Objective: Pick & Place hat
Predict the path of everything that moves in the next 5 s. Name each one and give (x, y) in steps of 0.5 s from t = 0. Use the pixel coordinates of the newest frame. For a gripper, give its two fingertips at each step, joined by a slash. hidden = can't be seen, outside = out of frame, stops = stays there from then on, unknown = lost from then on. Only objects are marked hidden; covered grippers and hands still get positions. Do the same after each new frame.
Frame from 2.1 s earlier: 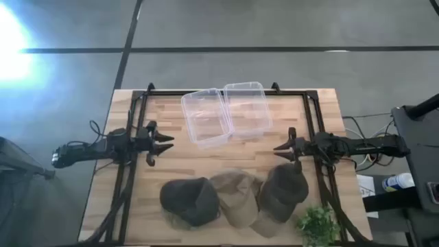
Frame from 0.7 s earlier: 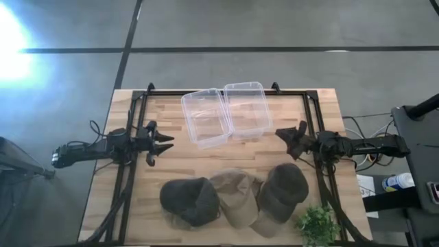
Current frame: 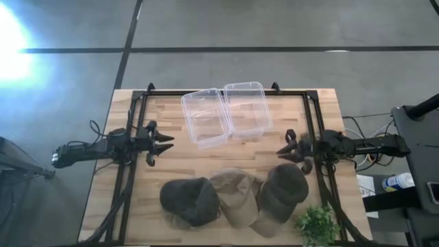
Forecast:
black baseball cap: (283, 192) (283, 192) (283, 192) (283, 192) (283, 191) (279, 189) (267, 176) (267, 176) (268, 176) (268, 175) (257, 162)
charcoal baseball cap: (191, 201) (191, 201) (191, 201) (191, 201) (191, 201) (189, 200) (182, 196) stops
tan baseball cap: (235, 198) (235, 198) (235, 198) (235, 198) (235, 198) (232, 196) (222, 187) stops
tan baseball cap: (259, 207) (259, 207) (259, 207) (259, 207) (259, 207) (255, 204) (246, 191) stops
robot's right gripper: (278, 155)/(277, 152) (275, 128)/(274, 128) (261, 182)/(262, 181) (276, 217)/(278, 214) (275, 229)/(280, 221) (268, 217)/(273, 209) (254, 199)/(259, 192) (256, 173)/(264, 169) (257, 164)/(265, 163) (254, 165)/(262, 164) (248, 158)/(248, 158)

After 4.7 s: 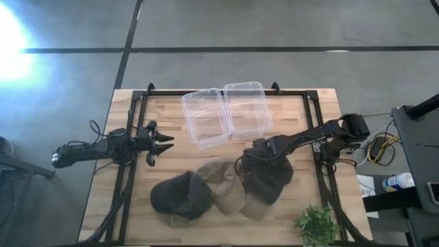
black baseball cap: (268, 175) (250, 154) (259, 82) (254, 104) (254, 117) (257, 119) stops
charcoal baseball cap: (182, 196) (182, 196) (182, 196) (182, 196) (182, 196) (182, 196) (182, 196) (182, 196) (183, 196) (188, 196) (194, 196)
tan baseball cap: (222, 187) (222, 187) (222, 187) (222, 187) (222, 187) (222, 187) (222, 187) (222, 187) (223, 187) (226, 187) (232, 187)
tan baseball cap: (246, 190) (246, 190) (246, 190) (246, 190) (246, 190) (246, 190) (246, 190) (246, 190) (247, 190) (251, 190) (257, 190)
tan baseball cap: (178, 202) (178, 202) (178, 202) (178, 202) (178, 202) (178, 202) (178, 202) (178, 202) (178, 202) (182, 202) (188, 202)
clear plastic bin: (248, 110) (248, 110) (248, 110) (253, 117) (258, 122) stops
robot's left gripper: (174, 139)/(174, 145) (174, 139)/(174, 145) (174, 139)/(174, 145) (174, 139)/(173, 144) (173, 139)/(171, 139) (170, 136)/(168, 136) (161, 171)/(161, 172) (151, 182)/(152, 183) (148, 184)/(152, 184) (160, 189)/(165, 189) (170, 186)/(173, 185)
robot's right gripper: (255, 165)/(259, 164) (244, 144)/(244, 144) (253, 80)/(253, 80) (243, 103)/(243, 103) (252, 118)/(253, 118) (248, 111)/(252, 109) (238, 144)/(241, 140) (220, 176)/(225, 172) (198, 181)/(201, 179) (199, 188)/(202, 185) (206, 191)/(210, 188)

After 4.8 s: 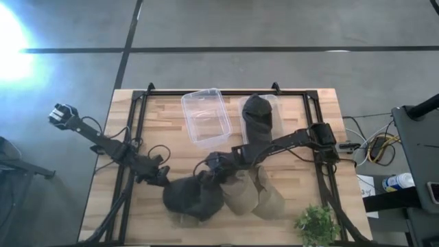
charcoal baseball cap: (194, 196) (195, 197) (195, 197) (199, 184) (218, 129) (237, 126) (257, 122) (258, 121) (254, 121) stops
robot's left gripper: (167, 186)/(171, 185) (178, 182)/(180, 180) (181, 184)/(183, 183) (185, 182)/(185, 182) (200, 133)/(200, 133) (241, 111)/(241, 111) (259, 114)/(259, 114) (258, 120)/(260, 120) (246, 103)/(251, 108) (212, 140)/(213, 149) (220, 167)/(220, 175)
robot's right gripper: (204, 189)/(208, 186) (204, 194)/(208, 192) (200, 191)/(204, 188) (207, 180)/(210, 175) (247, 122)/(252, 118) (254, 117)/(259, 113) (262, 115)/(267, 111) (265, 117)/(271, 113) (266, 123)/(271, 118) (261, 160)/(266, 157) (256, 207)/(260, 206)

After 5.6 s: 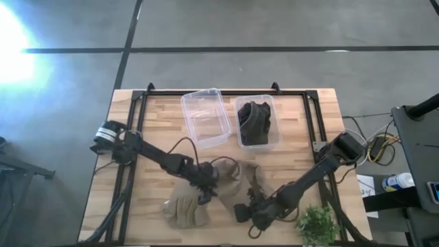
tan baseball cap: (231, 187) (224, 187) (227, 160) (224, 137) (214, 119) stops
tan baseball cap: (187, 202) (176, 210) (176, 210) (176, 211) (176, 211) (176, 211) (177, 211) (177, 211) (181, 208) (189, 204) (195, 197)
robot's left gripper: (218, 187)/(218, 195) (219, 198)/(218, 207) (221, 188)/(221, 197) (185, 145)/(184, 154) (175, 165)/(178, 171) (176, 188)/(179, 193) (173, 196)/(174, 201) (168, 209)/(169, 215) (177, 199)/(179, 206) (188, 195)/(189, 203) (193, 190)/(194, 197)
robot's right gripper: (236, 215)/(241, 214) (232, 201)/(237, 200) (234, 187)/(234, 187) (234, 124)/(234, 124) (213, 115)/(213, 115) (211, 121)/(217, 117) (222, 129)/(227, 124) (209, 185)/(212, 180) (206, 186)/(210, 183) (208, 186)/(212, 183) (213, 186)/(217, 183)

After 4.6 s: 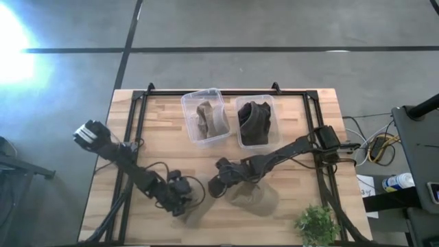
tan baseball cap: (250, 189) (250, 189) (250, 189) (250, 189) (250, 189) (250, 189) (250, 189) (242, 190) (229, 193) (217, 195) (210, 194)
tan baseball cap: (193, 202) (196, 196) (199, 182) (205, 144) (209, 113) (205, 120) stops
robot's left gripper: (190, 192)/(191, 200) (195, 189)/(196, 196) (201, 184)/(203, 190) (185, 153)/(187, 160) (182, 149)/(184, 156) (186, 154)/(189, 160) (186, 155)/(189, 162) (203, 172)/(205, 179) (209, 181)/(211, 188) (209, 181)/(210, 188) (205, 191)/(206, 198)
robot's right gripper: (209, 186)/(213, 184) (212, 187)/(215, 184) (209, 189)/(209, 189) (224, 134)/(224, 134) (211, 120)/(211, 120) (205, 131)/(206, 131) (210, 127)/(215, 122) (244, 173)/(251, 167) (244, 195)/(251, 192) (211, 205)/(215, 198) (235, 188)/(241, 184)

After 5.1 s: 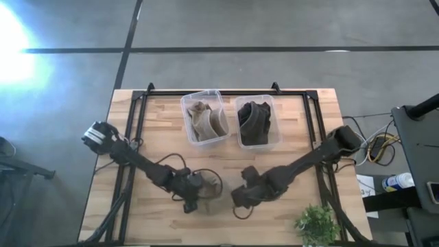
tan baseball cap: (209, 193) (210, 195) (212, 165) (214, 119) (210, 112) (204, 119) stops
robot's left gripper: (199, 192)/(200, 199) (195, 193)/(197, 199) (205, 185)/(207, 191) (180, 154)/(182, 160) (178, 150)/(181, 157) (181, 153)/(183, 159) (179, 151)/(181, 157) (172, 143)/(174, 149) (172, 159)/(167, 167) (155, 144)/(150, 151) (155, 135)/(153, 141)
robot's right gripper: (240, 191)/(246, 187) (231, 192)/(235, 191) (211, 194)/(212, 193) (217, 142)/(217, 142) (209, 116)/(209, 116) (197, 131)/(198, 130) (202, 114)/(206, 110) (214, 118)/(217, 111) (250, 128)/(254, 121) (286, 125)/(287, 120) (287, 146)/(285, 139)

